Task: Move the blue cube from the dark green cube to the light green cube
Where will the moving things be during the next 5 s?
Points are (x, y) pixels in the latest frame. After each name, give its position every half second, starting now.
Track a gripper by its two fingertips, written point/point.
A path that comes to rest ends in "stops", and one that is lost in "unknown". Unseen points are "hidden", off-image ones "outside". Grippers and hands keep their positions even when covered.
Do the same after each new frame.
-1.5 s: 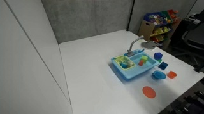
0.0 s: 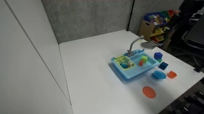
blue cube: (158, 56) (158, 56) (158, 56) (158, 56) (158, 56) (158, 56) (158, 56) (158, 56) (158, 56) (157, 55) (157, 47)
gripper: (175, 31)/(166, 34) (168, 37)/(159, 40) (166, 41)/(157, 43) (166, 45)/(157, 47) (166, 45)/(157, 47) (167, 48)/(158, 50) (163, 52)/(154, 53) (161, 53)/(153, 54) (162, 54)/(154, 55) (159, 54)/(154, 55) (158, 44)/(153, 44)

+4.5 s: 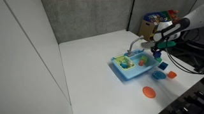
blue cube: (157, 54) (157, 46) (155, 48) (152, 52) (148, 53) (147, 55) stops
gripper: (159, 54)/(154, 54) (158, 43)/(153, 44) (157, 47)/(152, 48) (152, 53)/(148, 53) (149, 53)/(144, 54) (149, 55)/(144, 55) (148, 55)/(143, 55) (151, 52)/(143, 53) (156, 50)/(148, 52) (166, 46)/(157, 48) (175, 37)/(166, 38)

